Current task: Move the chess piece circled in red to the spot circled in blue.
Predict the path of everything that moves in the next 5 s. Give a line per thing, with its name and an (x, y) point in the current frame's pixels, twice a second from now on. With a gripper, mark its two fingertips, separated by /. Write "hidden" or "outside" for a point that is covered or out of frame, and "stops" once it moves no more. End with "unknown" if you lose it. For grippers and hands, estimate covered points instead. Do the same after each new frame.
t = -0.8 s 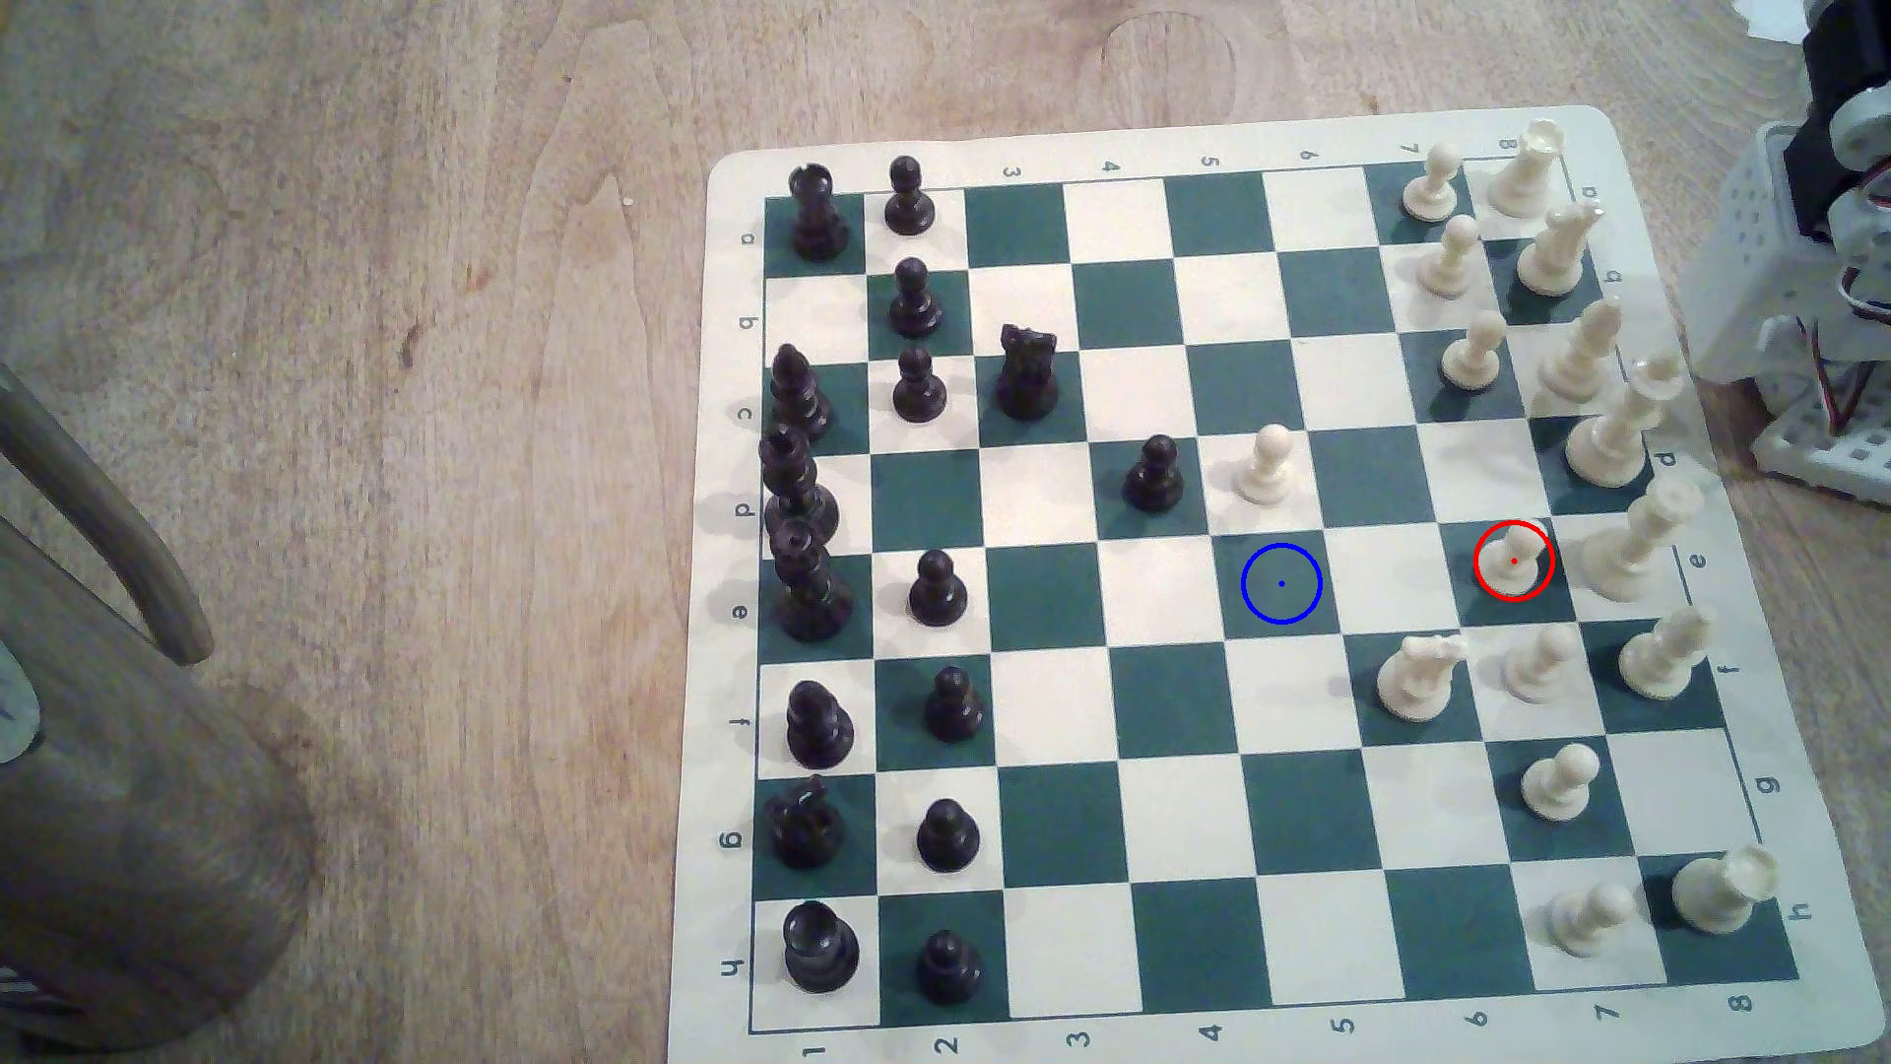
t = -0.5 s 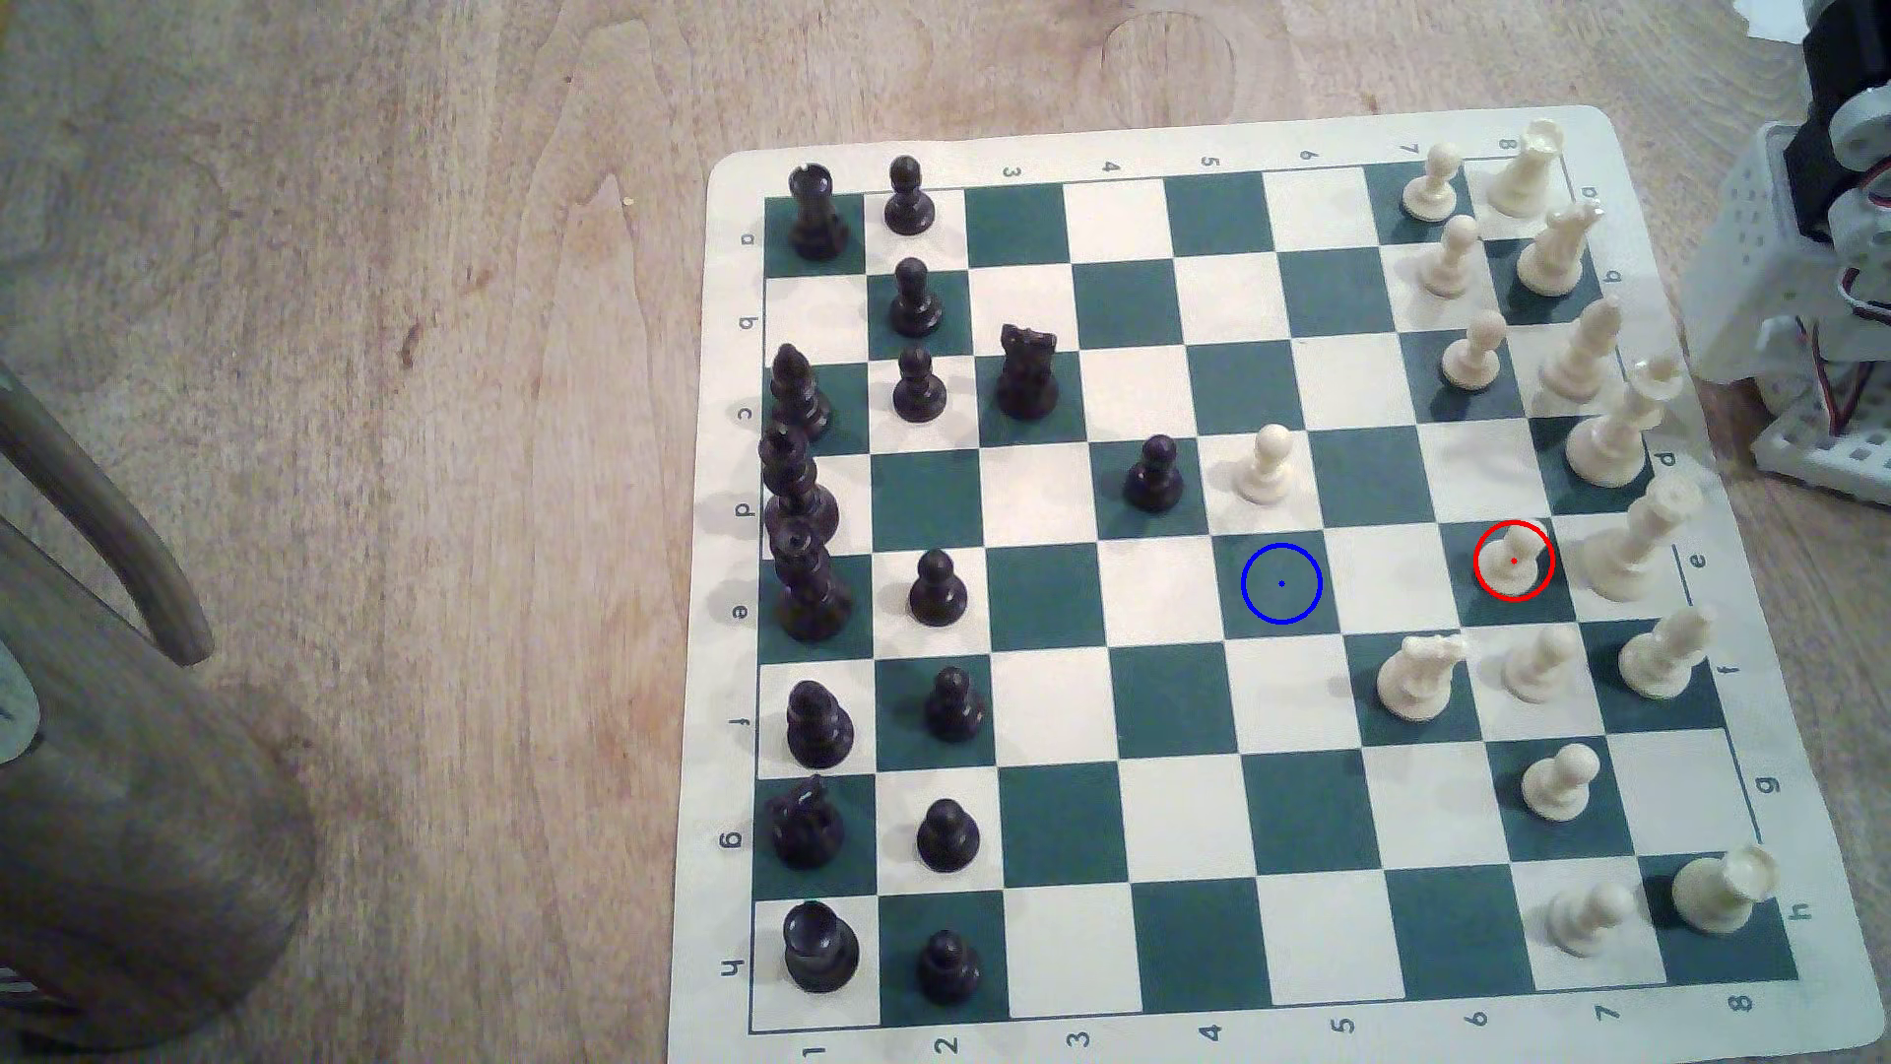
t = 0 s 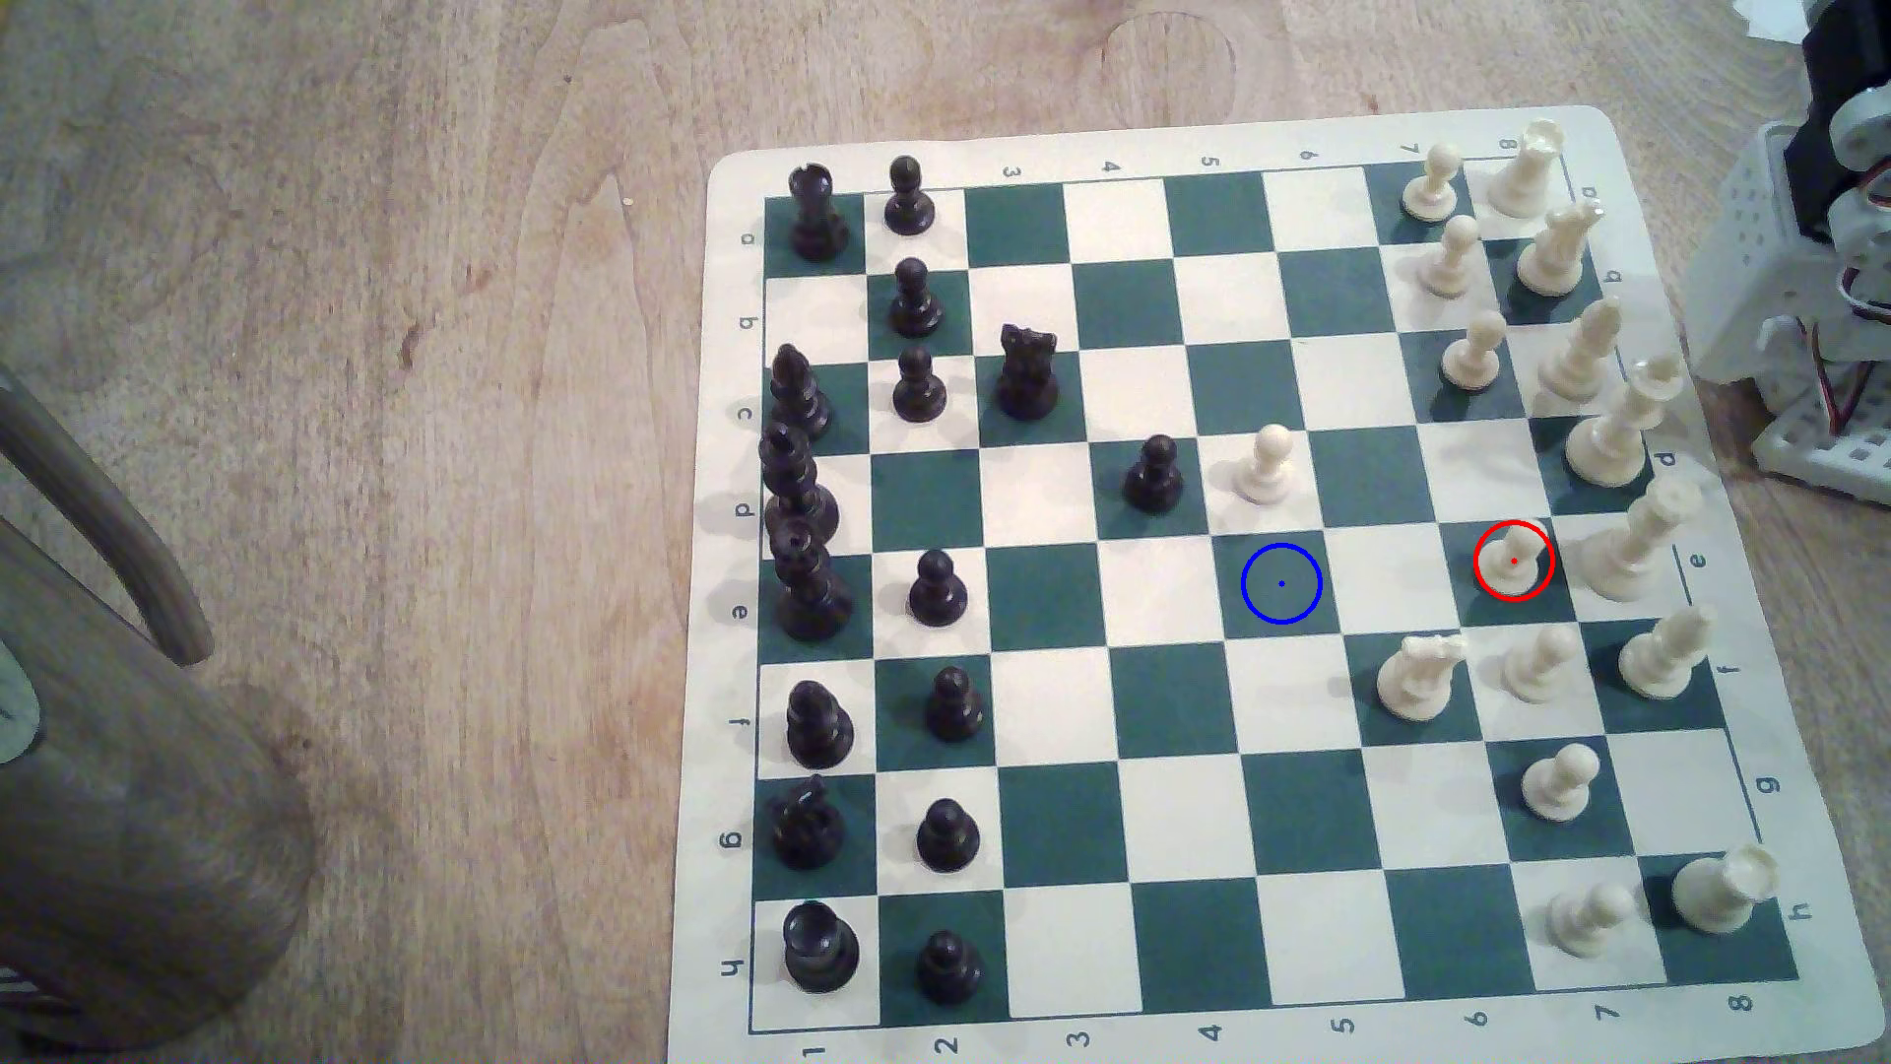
gripper: outside outside outside (1388, 138)/(1388, 138) (1581, 362)/(1587, 390) (1615, 409)/(1633, 475) (1569, 492)/(1585, 545) (1556, 510)/(1572, 565) (1530, 550)/(1547, 604) (1501, 546)/(1512, 584) (1509, 539)/(1514, 557)

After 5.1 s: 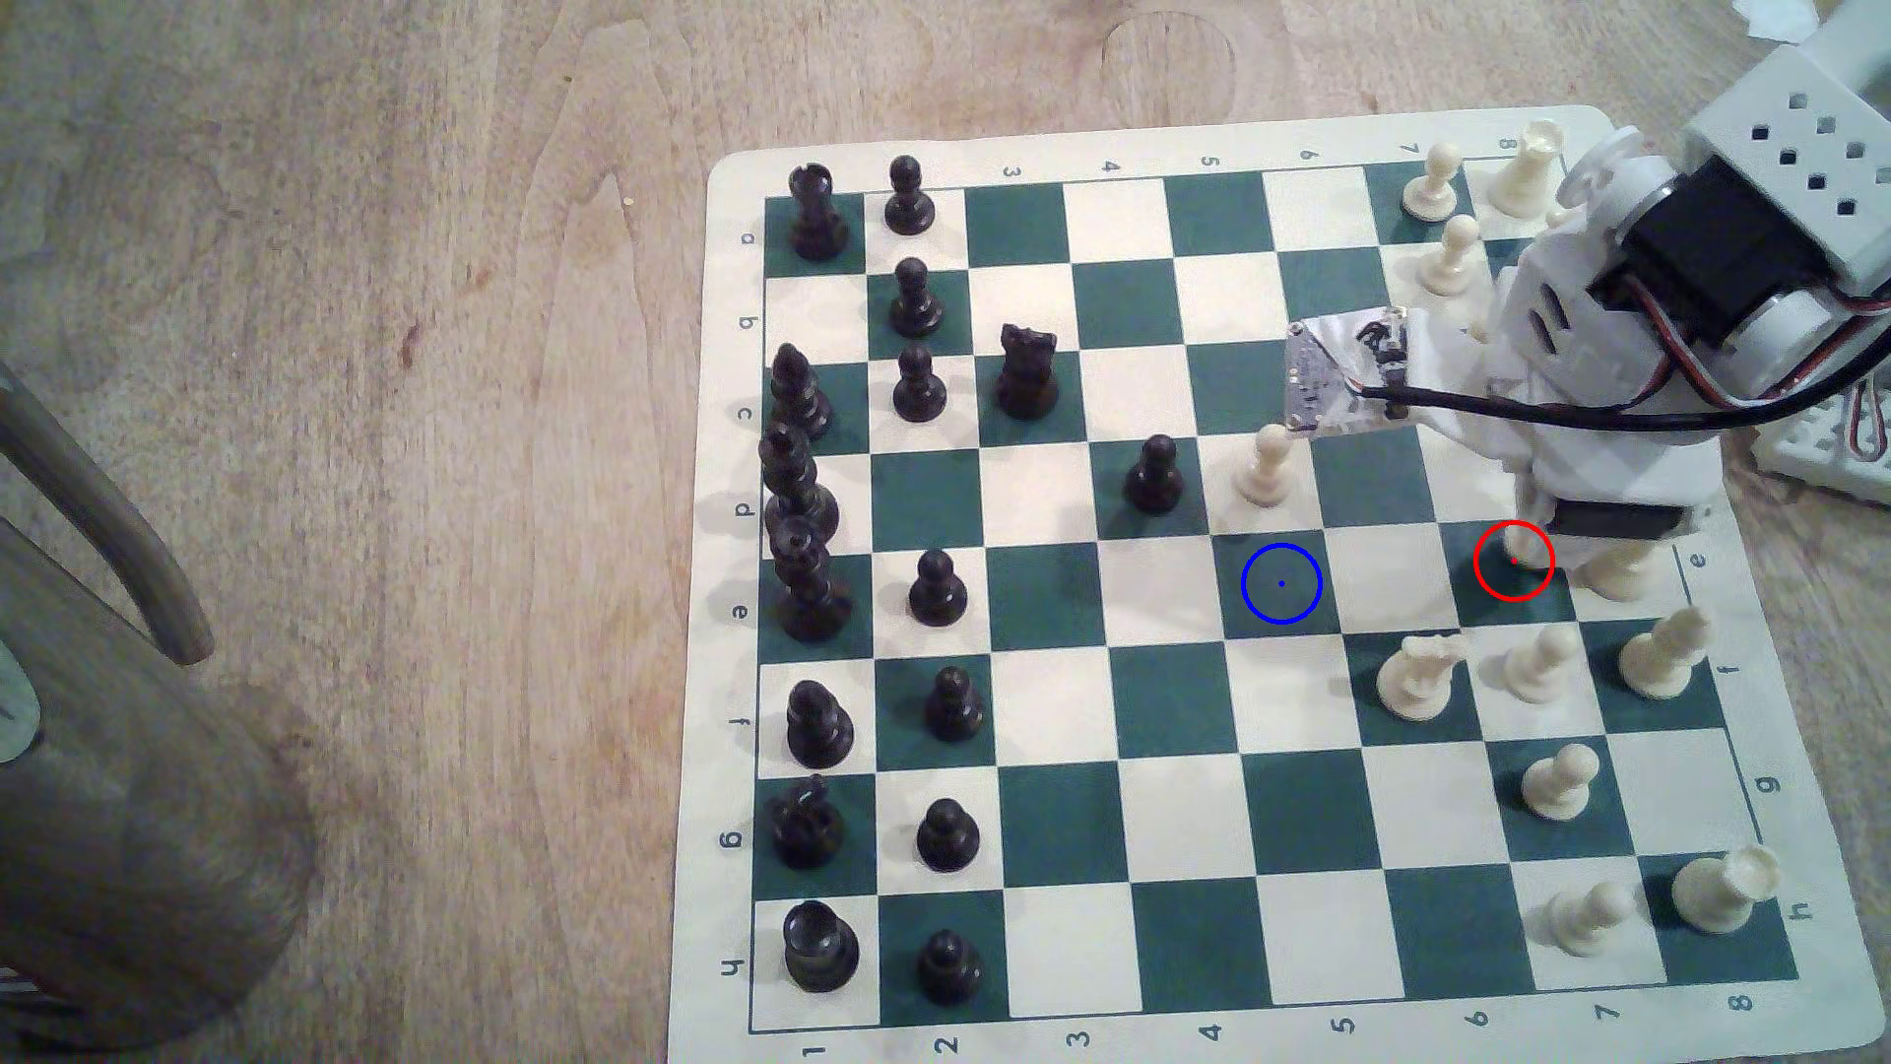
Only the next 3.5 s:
white pawn: (1533, 538) (1466, 482) (1288, 544) (1285, 562) stops
gripper: (1531, 525)/(1535, 543) (1450, 478)/(1454, 496) (1286, 527)/(1288, 544) (1288, 547)/(1289, 565) (1273, 560)/(1274, 577) (1274, 563)/(1281, 636) (1267, 528)/(1275, 614) (1366, 391)/(1372, 478)

